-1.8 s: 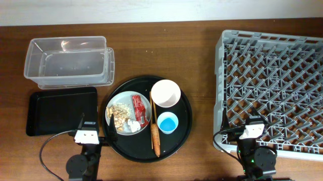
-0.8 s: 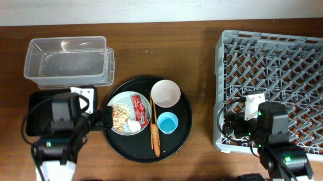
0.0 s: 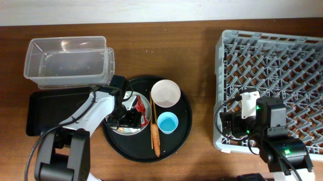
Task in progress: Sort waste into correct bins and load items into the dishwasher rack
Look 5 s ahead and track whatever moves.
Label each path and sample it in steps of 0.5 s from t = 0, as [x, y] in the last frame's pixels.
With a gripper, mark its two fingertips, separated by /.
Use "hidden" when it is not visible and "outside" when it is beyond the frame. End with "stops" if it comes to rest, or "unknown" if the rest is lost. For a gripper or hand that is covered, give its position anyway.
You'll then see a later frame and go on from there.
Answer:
crumpled white tissue: [134, 126] hidden hidden [85, 66] [81, 66] [81, 66] [81, 66] [81, 66] [80, 64] hidden hidden
red wrapper: [141, 110] [140, 110] [139, 110] [138, 110] [138, 110] [137, 111] [113, 91] [79, 58] [93, 61] hidden hidden
blue cup: [168, 123] [168, 123] [168, 123] [168, 123] [168, 123] [168, 123] [168, 123] [168, 123] [168, 123] [165, 92] [179, 82]
robot's left gripper: [123, 126]/[140, 128] [133, 125]/[143, 127] [108, 73]/[112, 73] [98, 71]/[114, 69] [127, 102]/[144, 99] [130, 102]/[145, 101] [135, 99]/[135, 99] [66, 46]/[81, 40] [141, 115]/[158, 119] [159, 111]/[159, 111] [180, 85]/[180, 85]
robot's right gripper: [222, 114]/[247, 109] [222, 114]/[247, 109] [222, 114]/[247, 109] [222, 114]/[247, 109] [222, 114]/[247, 109] [222, 114]/[247, 109] [222, 114]/[247, 109] [222, 114]/[247, 110] [253, 119]/[279, 130] [250, 118]/[276, 130] [202, 103]/[203, 88]

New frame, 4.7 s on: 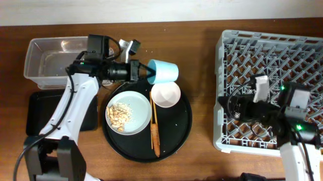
blue cup: [163, 72] [190, 89] [194, 89] [213, 89] [260, 91] [295, 111] [306, 122] stops
pale pink bowl: [166, 94] [166, 94] [166, 94] [166, 94] [166, 94] [166, 94] [166, 94] [166, 94] [205, 71] hidden [318, 63]
robot's left gripper: [155, 73]/[155, 73] [187, 90]/[187, 90] [188, 88]/[188, 88] [186, 87]/[188, 88] [100, 84]/[114, 81] [98, 84]/[112, 82] [98, 84]/[113, 82] [94, 89]/[115, 86] stops
robot's right gripper: [221, 98]/[240, 96] [199, 105]/[199, 86] [192, 104]/[191, 87] [191, 96]/[191, 84] [237, 89]/[250, 91] [309, 113]/[320, 123] [304, 111]/[321, 127] [206, 77]/[222, 74] [178, 92]/[178, 92] outside [320, 68]/[320, 68]

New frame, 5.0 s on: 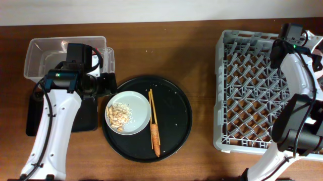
pale pink bowl: [318, 63] hidden [286, 75] stops
carrot: [155, 140] [155, 140] [155, 140] [155, 140] [155, 140] [154, 140] [152, 141] [97, 117] [54, 108] [55, 111] [55, 111]
robot's left gripper: [94, 90]/[116, 86] [94, 90]/[116, 86] [93, 96]/[116, 91] [100, 104]/[125, 100] [142, 131]/[162, 131] [143, 136]/[162, 136] [148, 135]/[154, 136] [117, 107]/[123, 106] [40, 104]/[44, 100] [42, 120]/[55, 104] [71, 108]/[90, 95]
robot's right gripper: [320, 68]/[320, 68] [294, 82]/[296, 82] [239, 79]/[262, 85] [176, 117]/[196, 114] [202, 110]/[223, 111] [203, 113]/[224, 114] [203, 113]/[224, 114] [203, 113]/[224, 114] [203, 112]/[224, 113] [202, 112]/[224, 112] [162, 124]/[182, 120]

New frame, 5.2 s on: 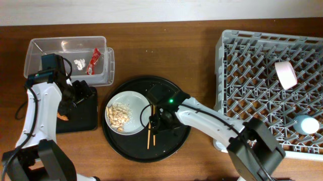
wooden chopstick: [154, 117] [155, 117] [157, 115] [158, 110] [161, 113] [204, 85] [228, 97] [228, 105] stops
light grey plate: [128, 113] [128, 113] [127, 115] [124, 118] [125, 116] [125, 116] [125, 116] [125, 116] [125, 116] [125, 116] [123, 114]
peanut shells and rice scraps: [119, 116] [119, 116] [117, 119] [115, 125] [115, 122] [115, 122] [115, 122] [115, 122] [115, 122] [115, 122] [114, 119]
robot's right gripper: [155, 129]/[175, 124] [153, 129]/[171, 125] [156, 128]/[172, 125] [161, 119]/[168, 117] [165, 125]/[165, 124] [220, 91]/[220, 91] [228, 108]/[231, 108] [197, 100]/[208, 99] [149, 130]/[160, 126] [147, 132]/[158, 129] [154, 130]/[154, 130]

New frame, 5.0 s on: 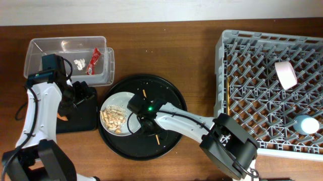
wooden chopstick: [151, 117] [205, 90] [224, 101] [228, 105] stops
light grey plate: [123, 114] [123, 114] [123, 114] [123, 114] [123, 114] [123, 114] [121, 114] [110, 111] [95, 104] [79, 96] [86, 95]
peanut shells and rice scraps: [114, 119] [114, 119] [114, 119] [114, 119] hidden hidden hidden [93, 111] [86, 110] [74, 108] [71, 109]
robot's left gripper: [72, 110]/[90, 97] [72, 110]/[90, 97] [82, 107]/[101, 96] [107, 105]/[129, 99] [134, 108]/[154, 107] [143, 116]/[152, 116] [143, 115]/[143, 115] [139, 111]/[139, 111] [107, 100]/[107, 100] [91, 87]/[91, 87] [74, 84]/[74, 84]
robot's right gripper: [154, 130]/[155, 130] [207, 102]/[207, 102] [230, 111]/[230, 111] [228, 109]/[239, 109] [232, 110]/[244, 111] [230, 112]/[243, 113] [230, 112]/[243, 113] [230, 113]/[243, 114] [231, 113]/[243, 114] stops

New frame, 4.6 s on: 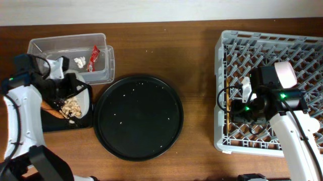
light grey plate: [76, 95] [89, 95] [102, 96] [117, 98] [143, 110] [147, 113] [165, 107] [214, 92] [262, 76] stops
robot's left gripper: [88, 86]/[88, 86] [74, 83]/[74, 83] [75, 85]/[75, 85] [137, 99]/[137, 99] [151, 106]/[162, 111] [67, 102]/[93, 93] [67, 101]/[93, 92] [68, 101]/[94, 92] [68, 101]/[94, 92] [92, 86]/[119, 85] [92, 110]/[119, 112]
robot's right gripper: [231, 115]/[243, 116] [231, 116]/[243, 117] [231, 116]/[243, 117] [231, 116]/[243, 117] [230, 115]/[243, 116] [169, 111]/[181, 108] [179, 106]/[179, 106] [295, 62]/[295, 62] [259, 72]/[268, 72] [244, 79]/[269, 84] [239, 114]/[266, 116]

